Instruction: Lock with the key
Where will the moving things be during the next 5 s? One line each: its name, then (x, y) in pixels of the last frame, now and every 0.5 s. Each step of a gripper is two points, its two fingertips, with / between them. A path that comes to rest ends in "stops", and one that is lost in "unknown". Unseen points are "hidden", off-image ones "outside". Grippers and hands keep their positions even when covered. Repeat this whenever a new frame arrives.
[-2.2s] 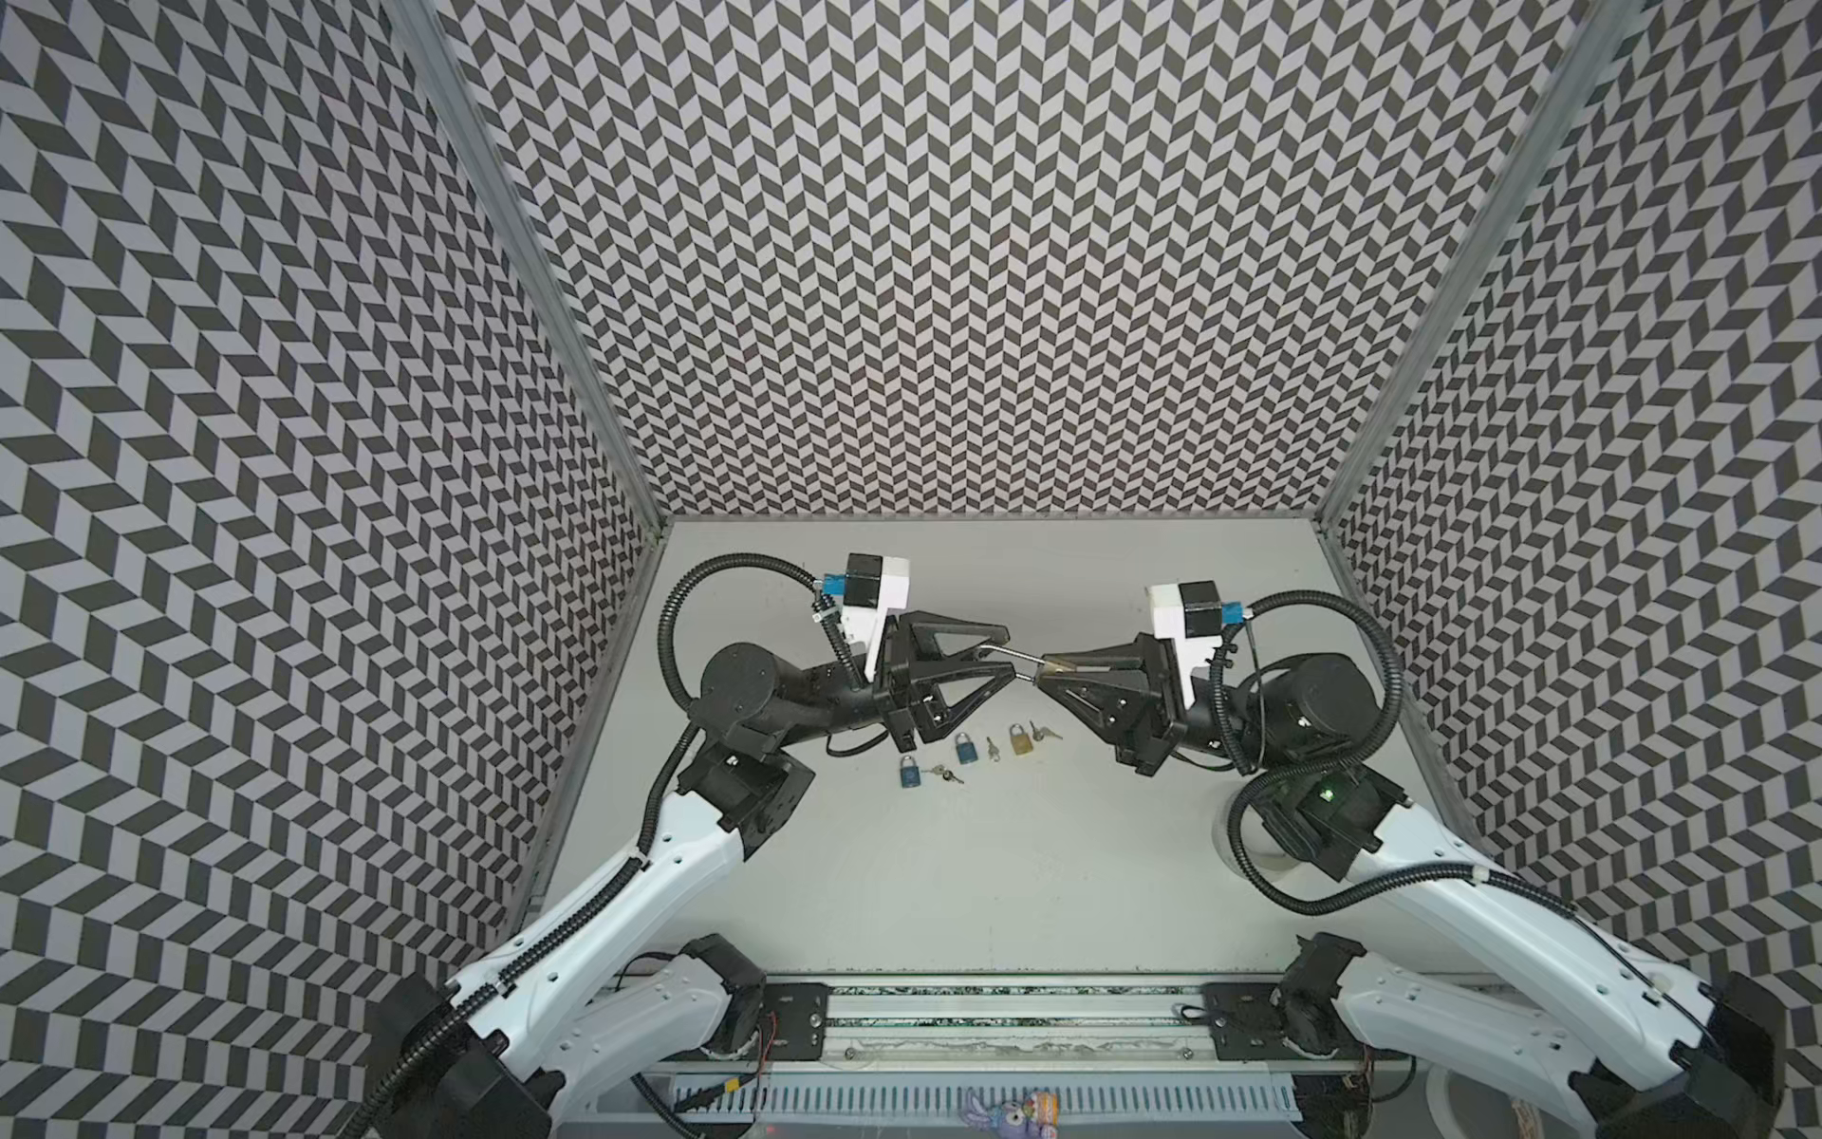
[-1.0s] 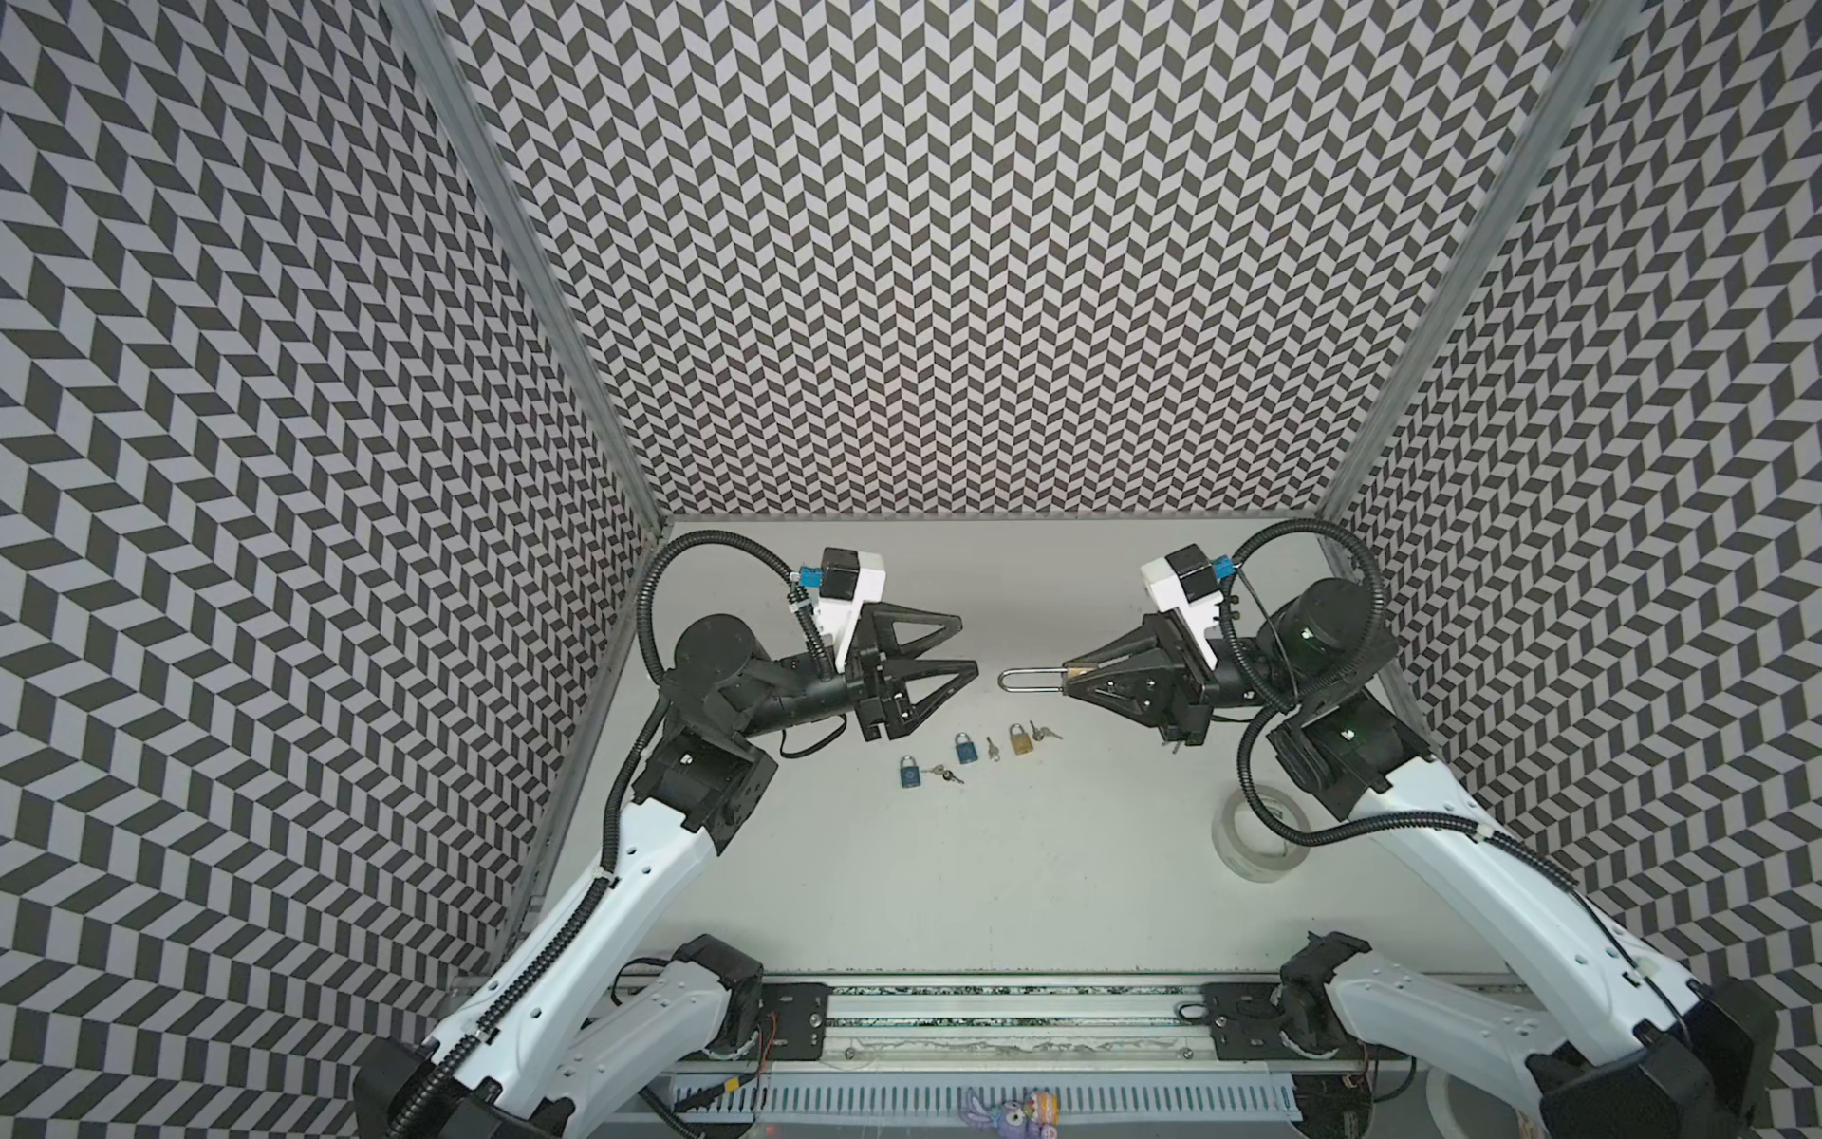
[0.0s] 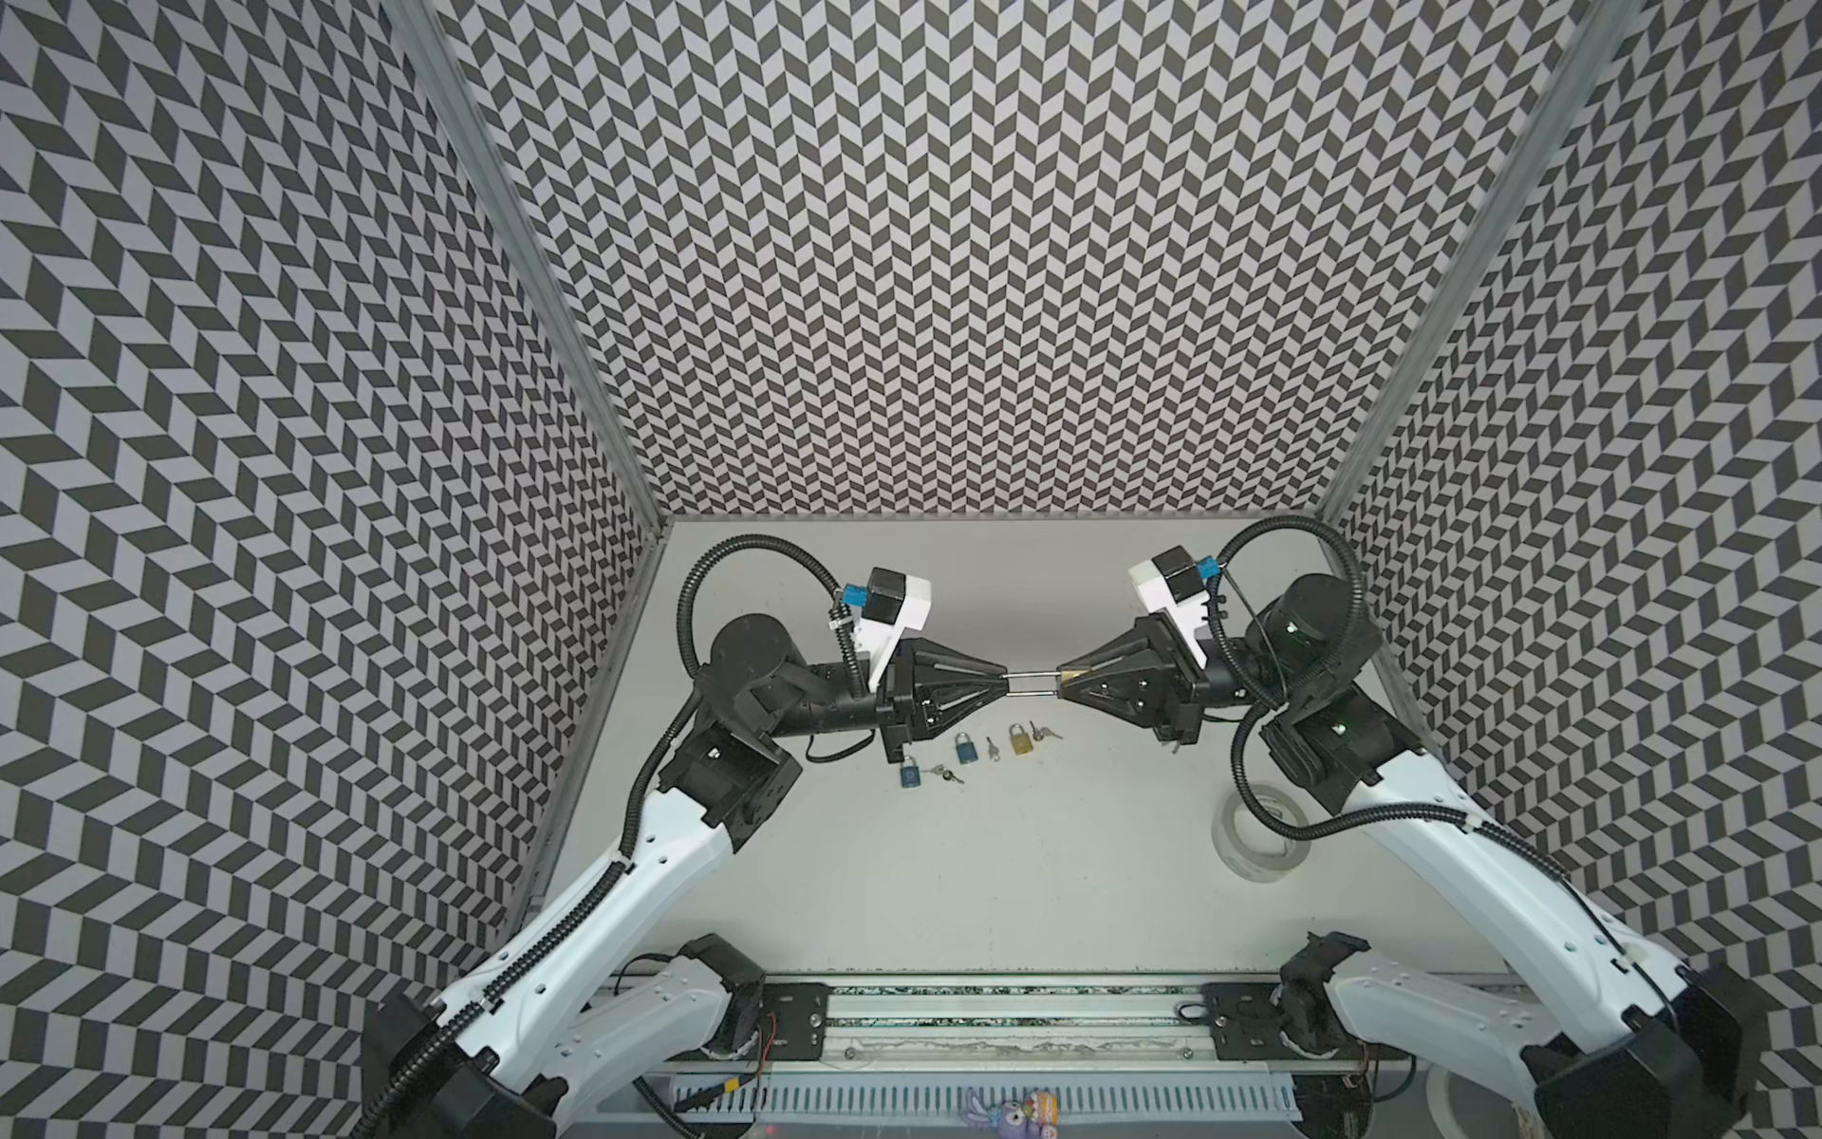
long-shackle brass padlock: (1045, 683) (1052, 682) (1059, 681) (1059, 678) (1051, 678) (1046, 681) (1040, 683) (1039, 681) (1021, 671) (991, 655) (1019, 695)
small silver key: hidden hidden hidden hidden hidden hidden (1082, 683) (1082, 681) (1080, 678) (1107, 663) (1107, 718)
left gripper: (1008, 672)/(1011, 686) (1021, 672)/(1023, 685) (1033, 672)/(1036, 683) (1036, 672)/(1036, 683) (1042, 672)/(1048, 706) (1041, 678)/(1041, 689) (1028, 678)/(1028, 689) (1025, 675)/(1025, 687) (1007, 663)/(1009, 675) (976, 646)/(979, 658) (1014, 686)/(1014, 698)
right gripper: (1056, 669)/(1056, 692) (1063, 669)/(1063, 692) (1070, 669)/(1070, 692) (1070, 666)/(1070, 692) (1062, 666)/(1062, 692) (1066, 663)/(1066, 692) (1093, 642)/(1091, 683) (1083, 656)/(1082, 681) (1088, 665)/(1086, 678) (1119, 658)/(1116, 669) (1113, 712)/(1110, 723)

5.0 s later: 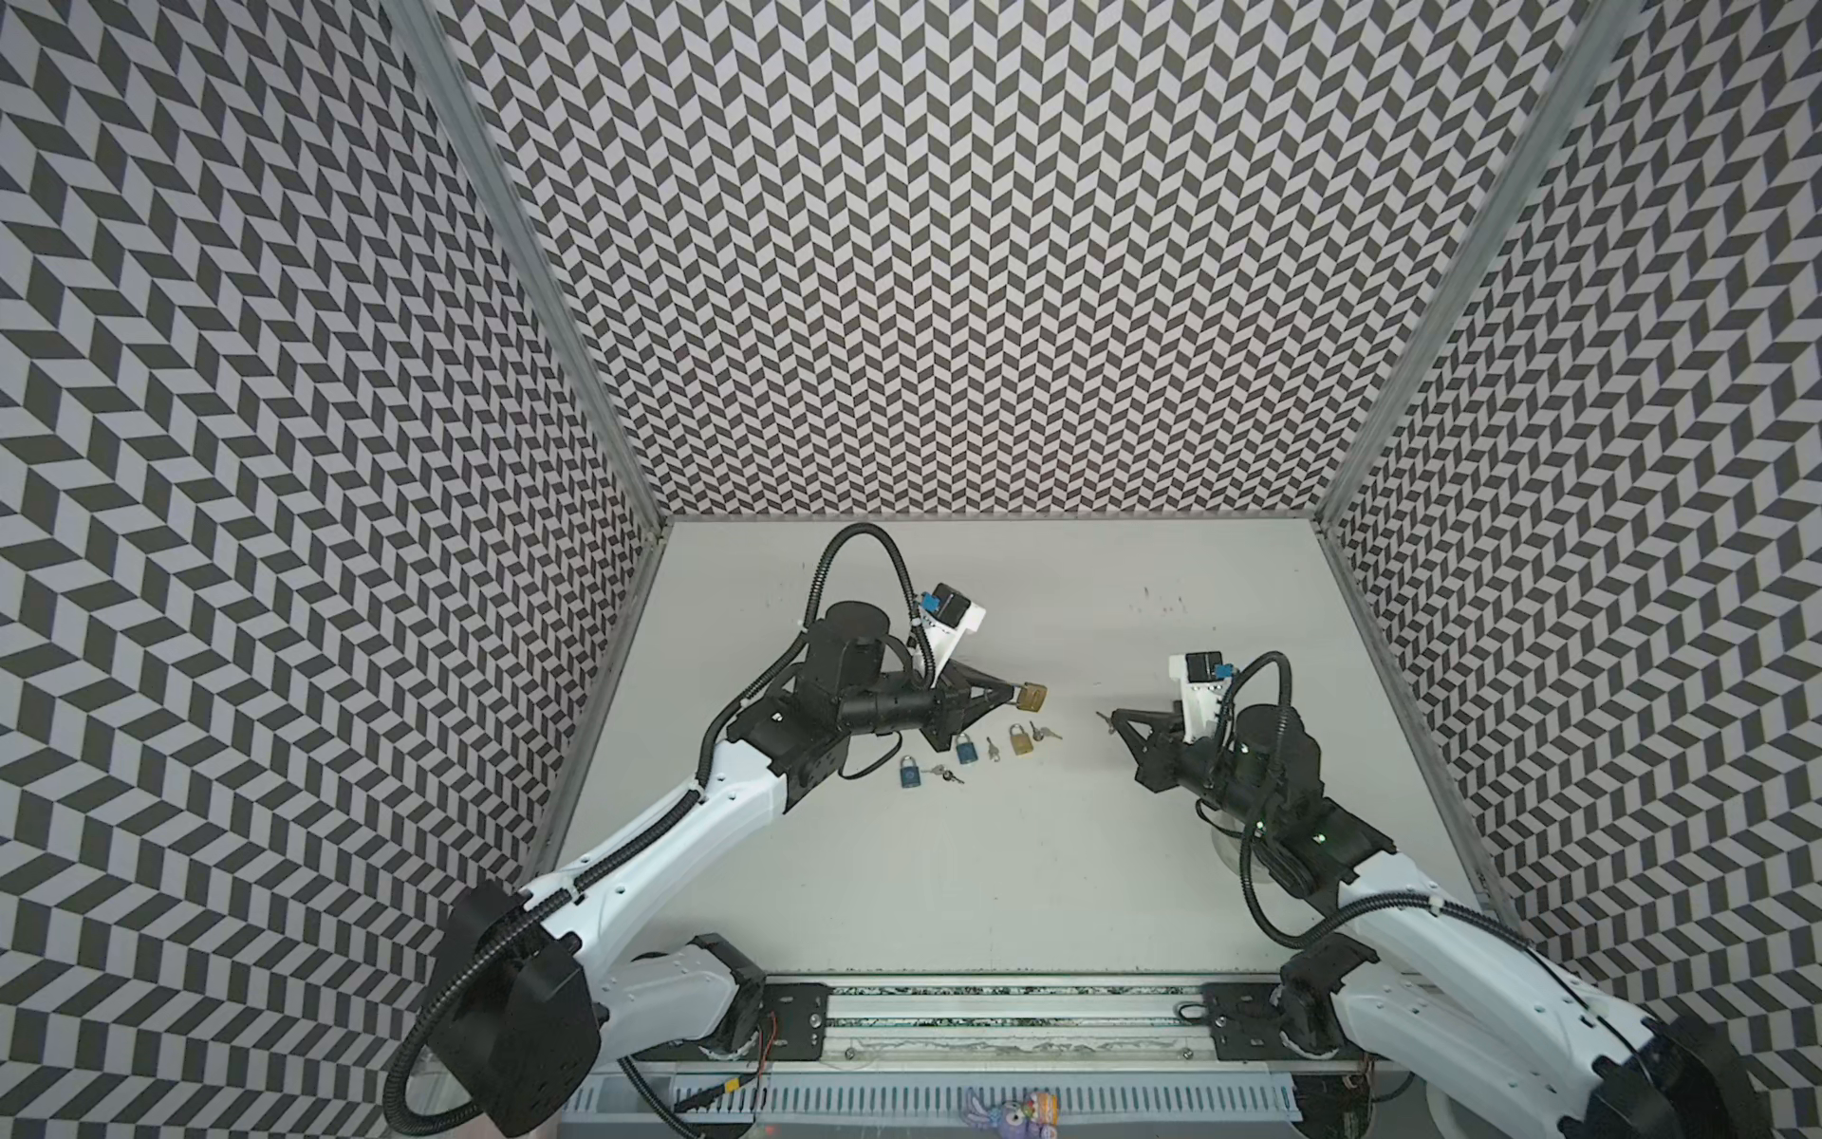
long-shackle brass padlock: (1019, 695) (1042, 726) (1042, 726) (1042, 726) (1019, 708) (1008, 703) (1016, 718) (1016, 712) (1022, 720) (1044, 715) (1108, 717)
left gripper: (1014, 686)/(1014, 698) (1039, 718)/(1036, 726) (1039, 718)/(1036, 726) (1039, 718)/(1036, 726) (1009, 702)/(1008, 710) (994, 696)/(994, 705) (1002, 706)/(1002, 718) (1008, 703)/(1008, 715) (1011, 709)/(1011, 720) (1004, 687)/(1019, 720) (987, 681)/(1034, 713)
right gripper: (1113, 712)/(1110, 723) (1127, 709)/(1125, 720) (1132, 703)/(1130, 716) (1136, 698)/(1136, 712) (1098, 675)/(1098, 699) (1064, 670)/(1066, 702) (1033, 695)/(1042, 726) (1028, 700)/(1033, 723) (1033, 706)/(1036, 726) (1058, 705)/(1058, 723) (1114, 716)/(1112, 731)

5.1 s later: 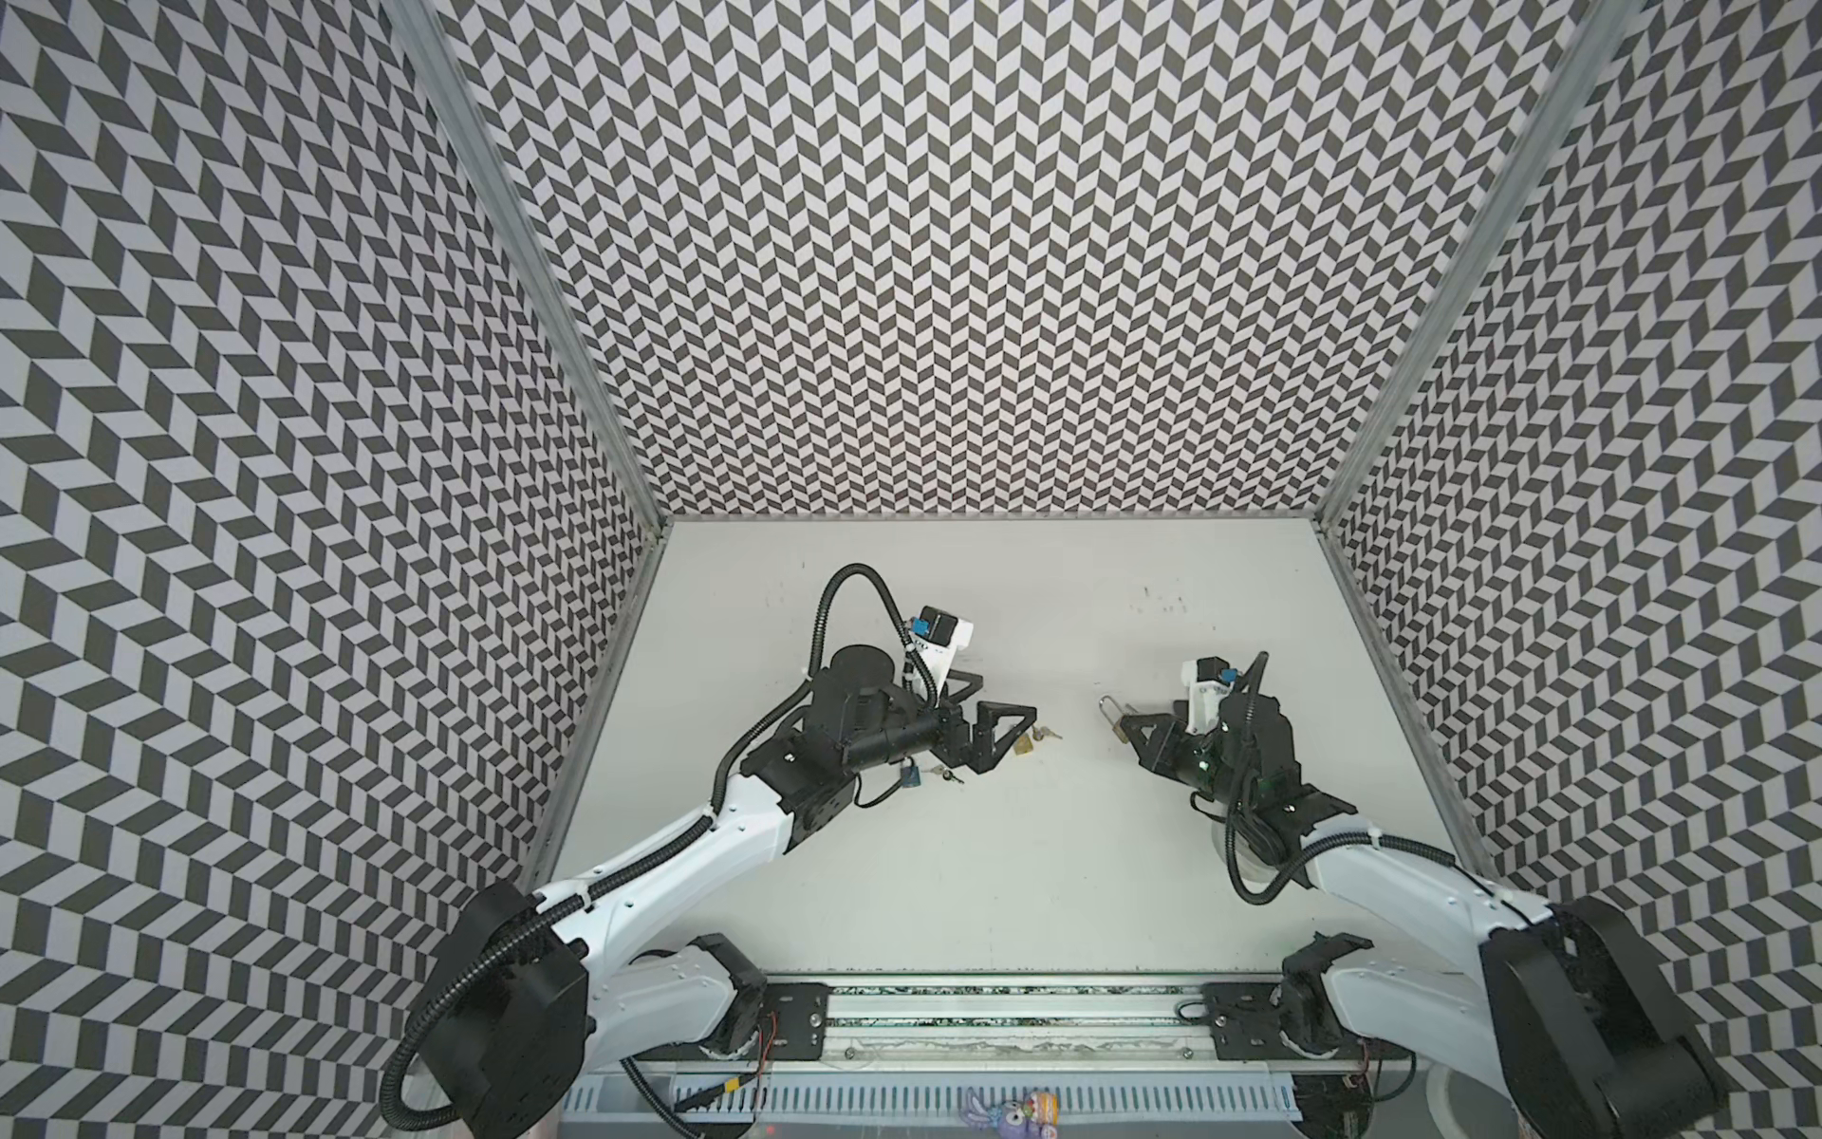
black padlock: hidden hidden hidden hidden hidden hidden hidden hidden hidden (1082, 663) (1044, 683)
bunch of keys on a ring: hidden hidden hidden hidden hidden (1176, 740) (1176, 740) (1176, 740) (1176, 740) hidden (1036, 746)
left gripper: (985, 681)/(1036, 712) (992, 706)/(1052, 732) (989, 711)/(1048, 732) (983, 707)/(1044, 728) (951, 690)/(1009, 705) (905, 675)/(953, 674) (903, 674)/(951, 672) (901, 672)/(949, 670) (900, 666)/(947, 665) (892, 633)/(935, 643) (902, 627)/(934, 658)
right gripper: (1122, 718)/(1119, 732) (1120, 715)/(1117, 729) (1121, 715)/(1118, 729) (1127, 710)/(1128, 734) (1149, 693)/(1152, 729) (1180, 679)/(1172, 714) (1176, 682)/(1170, 719) (1172, 685)/(1168, 724) (1171, 684)/(1168, 723) (1123, 672)/(1120, 697) (1043, 685)/(1044, 706)

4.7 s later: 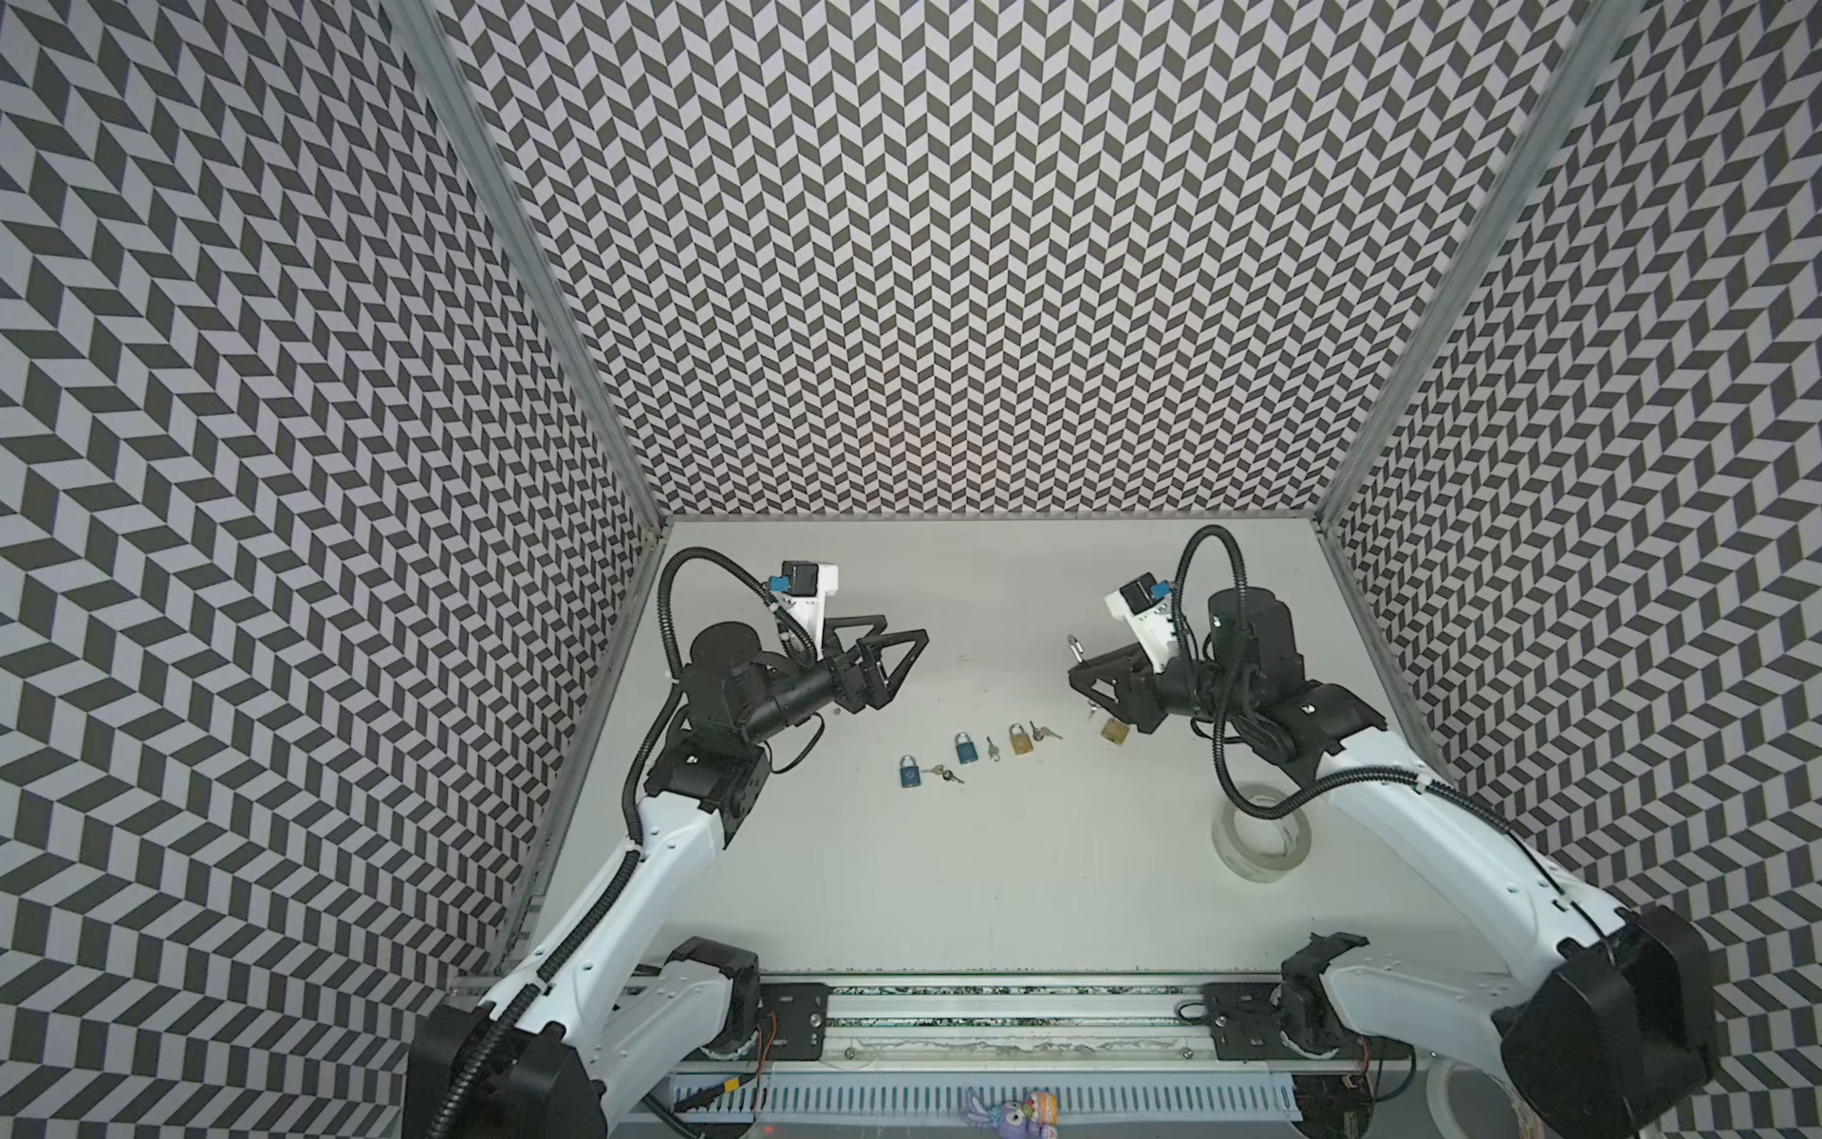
black padlock: (1082, 663) (1011, 700) (1009, 713) (1008, 723) (1011, 720) (1014, 718) (999, 672) (1003, 659) stops
bunch of keys on a ring: hidden (1036, 746) (1036, 752) (1036, 758) (1035, 759) (1033, 760) (1025, 706) (1036, 686) (1044, 674) (1042, 678) hidden
left gripper: (885, 621)/(928, 635) (917, 632)/(939, 678) (959, 665)/(969, 717) (994, 692)/(994, 746) (994, 695)/(994, 729) (994, 698)/(994, 712) (976, 655)/(979, 666) (980, 645)/(983, 655) (983, 638)/(986, 647) stops
right gripper: (1076, 666)/(1073, 683) (1014, 700)/(1019, 726) (1010, 708)/(1019, 739) (1008, 714)/(1020, 749) (1008, 709)/(1022, 752) (1008, 703)/(1025, 755) (1068, 618)/(1053, 718) (1041, 623)/(1035, 706) (1019, 629)/(1019, 692) (1011, 637)/(1007, 669) (1012, 643)/(1002, 662)

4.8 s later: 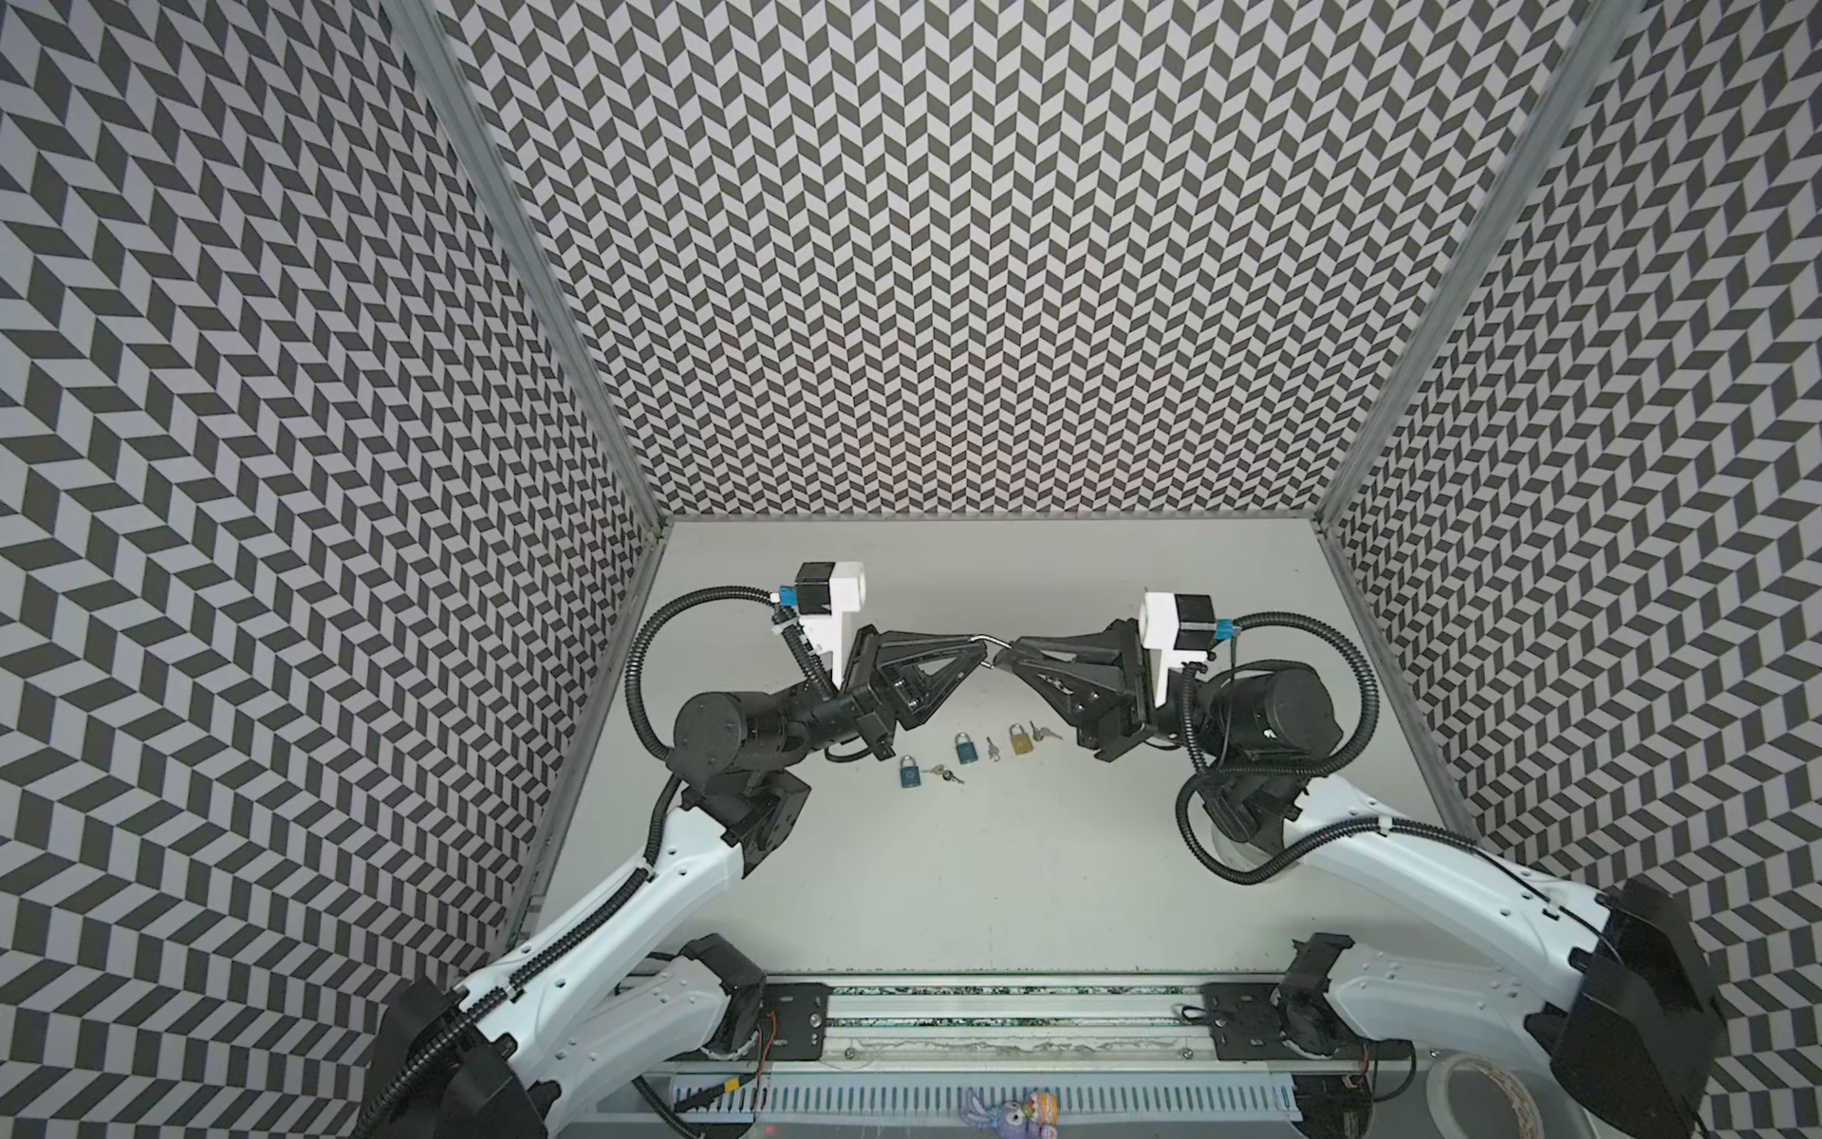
black padlock: (1008, 652) (1016, 655) (1036, 648) (1033, 663) (1031, 680) stops
left gripper: (988, 641)/(988, 649) (985, 612)/(994, 644) (977, 614)/(991, 652) (985, 630)/(995, 675) (1000, 654)/(1006, 691) (1008, 668)/(1010, 685) (1023, 674)/(1023, 685) (1026, 673)/(1026, 684) (1011, 667)/(1011, 678) stops
right gripper: (1008, 641)/(999, 658) (1016, 646)/(1005, 666) (1047, 637)/(1039, 657) (1038, 652)/(1035, 674) (1033, 666)/(1031, 689) (1033, 666)/(1031, 687) (1035, 666)/(1033, 688) (1051, 658)/(1052, 697) (1085, 642)/(1079, 681) (1067, 662)/(1064, 692) (1059, 678)/(1056, 695)

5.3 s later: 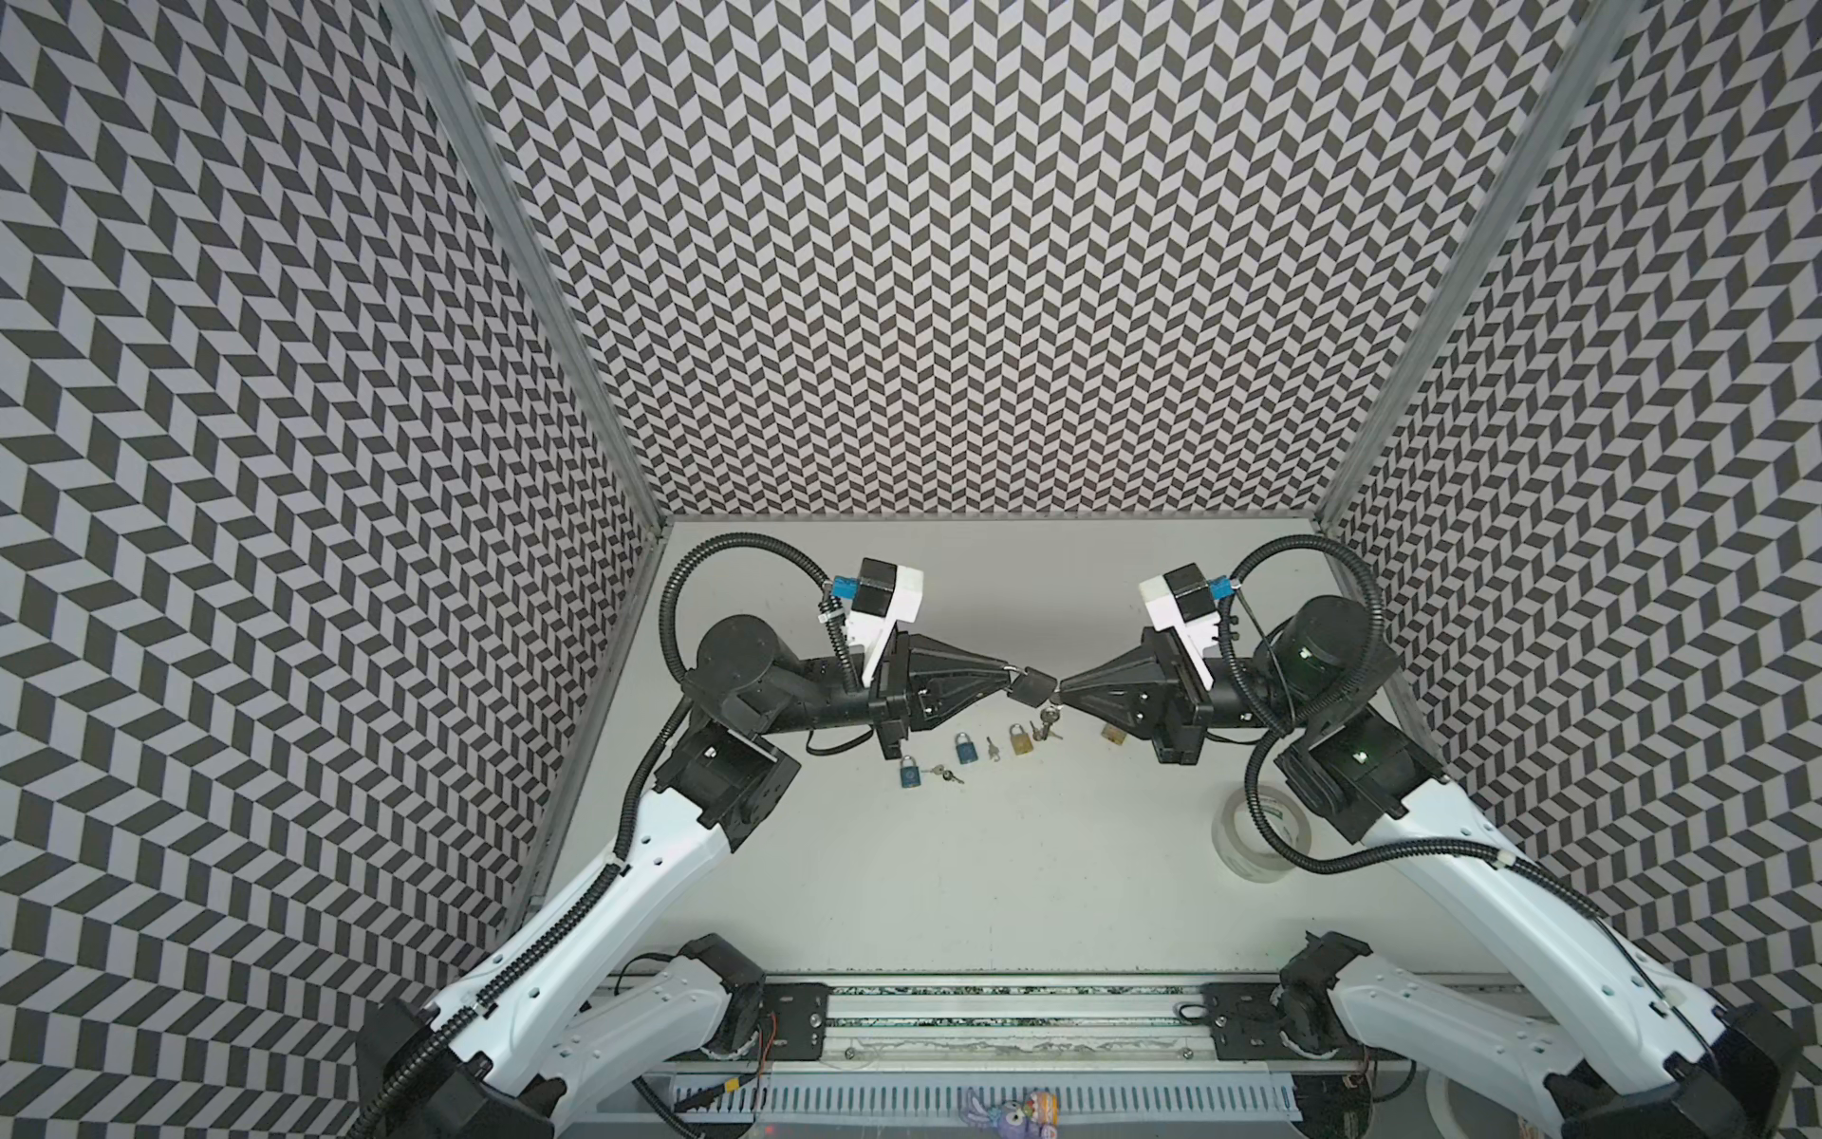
black padlock: (1025, 683) (1012, 675) (999, 661) (1002, 702) (1003, 718) (1002, 718) (1002, 719) (1003, 721) (1007, 723) (1010, 730) (1012, 738)
bunch of keys on a ring: (1051, 715) (1051, 707) (1070, 700) (1087, 725) (1081, 746) (1079, 744) (1095, 740) (1109, 738) (1103, 742) hidden hidden
left gripper: (1011, 669)/(1011, 681) (997, 659)/(1000, 670) (987, 646)/(989, 657) (997, 690)/(996, 701) (1000, 706)/(997, 718) (999, 706)/(996, 718) (999, 706)/(996, 718) (1000, 707)/(997, 718) (1004, 709)/(1001, 720) stops
right gripper: (1059, 683)/(1056, 695) (1062, 683)/(1059, 695) (1080, 681)/(1077, 693) (1094, 715)/(1091, 726) (1089, 733)/(1089, 744) (1090, 728)/(1088, 746) (1106, 720)/(1102, 746) (1120, 716)/(1116, 746) (1114, 720)/(1113, 744) (1087, 717)/(1090, 750) (1053, 712)/(1062, 758)

